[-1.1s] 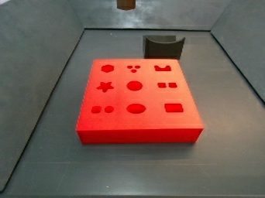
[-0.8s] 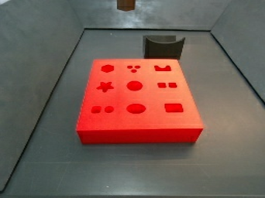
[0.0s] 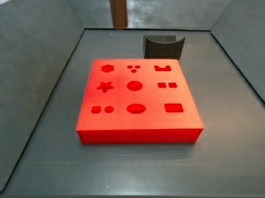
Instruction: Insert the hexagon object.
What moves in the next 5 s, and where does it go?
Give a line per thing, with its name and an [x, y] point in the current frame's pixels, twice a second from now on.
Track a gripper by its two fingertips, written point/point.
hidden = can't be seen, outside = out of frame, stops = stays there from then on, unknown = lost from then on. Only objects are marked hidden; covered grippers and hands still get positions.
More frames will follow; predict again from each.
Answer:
brown hexagonal peg: [118, 5] [113, 9] [108, 24] [106, 31] [105, 39] [103, 45] [104, 49] [104, 49] [102, 50] [102, 54] [102, 58]
gripper: outside outside [116, 19]/[98, 20] [113, 32]/[96, 33] [108, 40]/[92, 40] [111, 41]/[95, 42] [110, 45]/[94, 45] [113, 44]/[97, 45] [109, 46]/[93, 47] [111, 48]/[96, 49] [110, 50]/[95, 51]

